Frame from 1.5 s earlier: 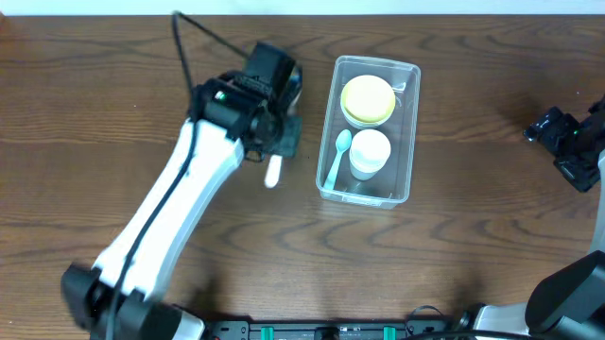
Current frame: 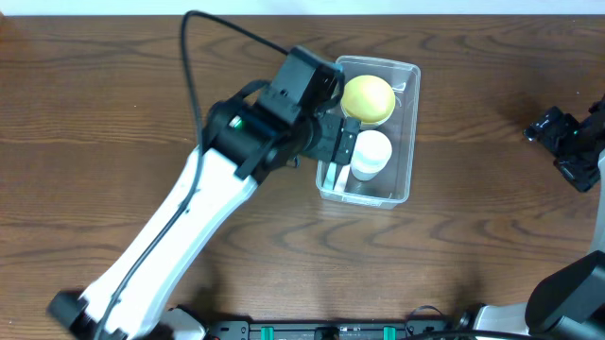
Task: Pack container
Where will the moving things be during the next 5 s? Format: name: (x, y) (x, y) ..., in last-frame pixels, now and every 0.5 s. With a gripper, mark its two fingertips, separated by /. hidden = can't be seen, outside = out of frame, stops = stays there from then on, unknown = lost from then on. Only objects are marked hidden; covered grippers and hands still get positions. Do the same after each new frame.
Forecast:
robot's left gripper: (302, 118)/(353, 136) (223, 114)/(288, 134) (142, 158)/(214, 167) (145, 187)/(204, 182) (167, 212)/(218, 213) (179, 219)/(226, 223) stops
robot's right gripper: (530, 135)/(566, 172) (530, 135)/(566, 172) (530, 135)/(566, 172) (530, 135)/(566, 172) (530, 135)/(566, 172) (530, 135)/(566, 172) (530, 135)/(566, 172) (530, 135)/(566, 172) (530, 135)/(565, 172) (452, 115)/(505, 132) (437, 149)/(495, 140)

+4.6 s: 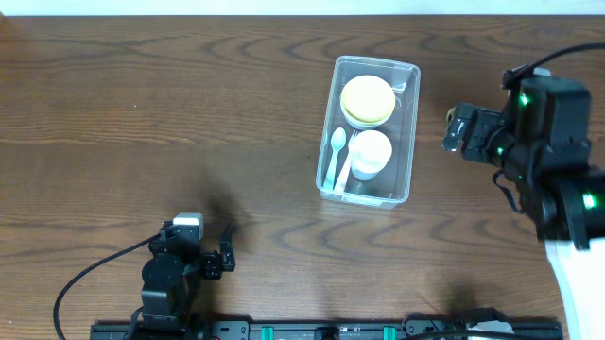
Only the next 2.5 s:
robot's right gripper: (452, 113)/(508, 125) (432, 168)/(488, 157) (425, 208)/(476, 198) (431, 210)/(481, 204) (436, 209)/(487, 205) (436, 209)/(487, 205)

